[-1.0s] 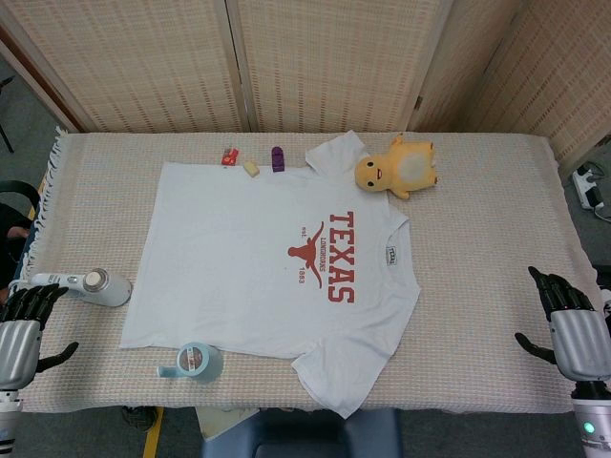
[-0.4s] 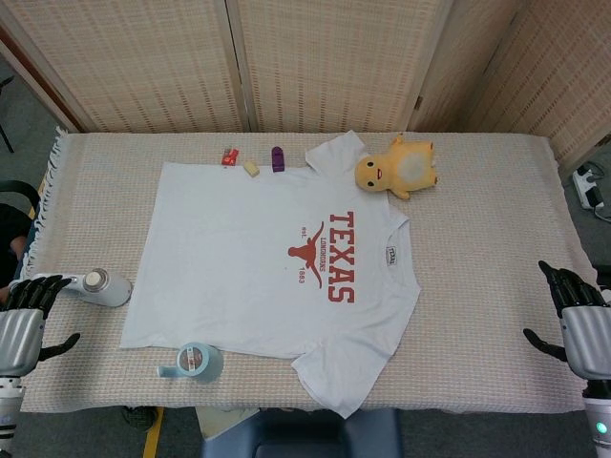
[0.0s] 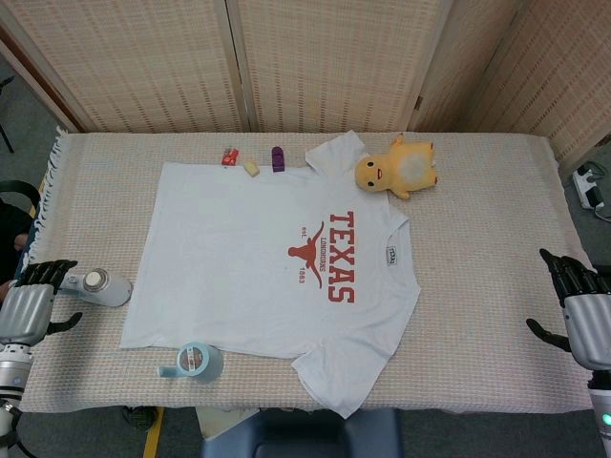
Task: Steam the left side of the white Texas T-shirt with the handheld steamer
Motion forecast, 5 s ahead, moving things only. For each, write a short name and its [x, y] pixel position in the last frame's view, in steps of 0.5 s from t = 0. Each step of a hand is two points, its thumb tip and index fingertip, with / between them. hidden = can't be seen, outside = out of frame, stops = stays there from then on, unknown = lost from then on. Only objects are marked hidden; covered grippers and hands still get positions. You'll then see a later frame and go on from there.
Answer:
white handheld steamer: [92, 287] [92, 287] [92, 287] [99, 286] [107, 274] [117, 259] [179, 270] [209, 272] [200, 273] [158, 273] [113, 274]
left hand: [81, 313]/[77, 262] [70, 302]/[69, 256] [73, 290]/[74, 253] [85, 290]/[85, 267] [95, 280]/[94, 260] [101, 264]/[100, 244] [161, 270]/[166, 249] [194, 270]/[199, 251] [187, 272]/[191, 253] [145, 274]/[146, 256] [99, 277]/[97, 258]
right hand: [527, 320]/[540, 250] [533, 323]/[551, 252] [531, 323]/[549, 254] [524, 327]/[539, 257] [484, 339]/[479, 281] [430, 342]/[404, 309] [398, 346]/[368, 322] [391, 340]/[362, 318] [386, 342]/[357, 321] stops

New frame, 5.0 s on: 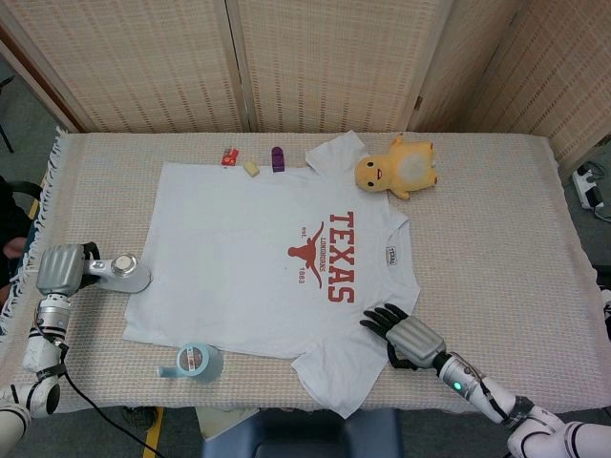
white handheld steamer: [113, 274] [191, 269] [214, 269] [154, 251] [146, 255] [226, 283] [215, 285] [162, 278] [127, 268] [116, 263] [119, 264]
left hand: [99, 277]/[97, 258] [175, 269]/[178, 249] [201, 268]/[204, 250] [144, 256]/[140, 237] [134, 260]/[130, 241] [212, 281]/[216, 262] [203, 282]/[207, 265] [150, 279]/[151, 260] [115, 274]/[111, 255] [105, 271]/[99, 251] [108, 272]/[87, 222]
right hand: [390, 343]/[360, 323] [391, 342]/[362, 320] [390, 343]/[360, 323] [386, 344]/[356, 323] [385, 344]/[354, 323] [390, 345]/[359, 323] [388, 346]/[358, 324] [384, 345]/[353, 324] [387, 341]/[355, 317] [403, 329]/[374, 299] [426, 316]/[401, 281]

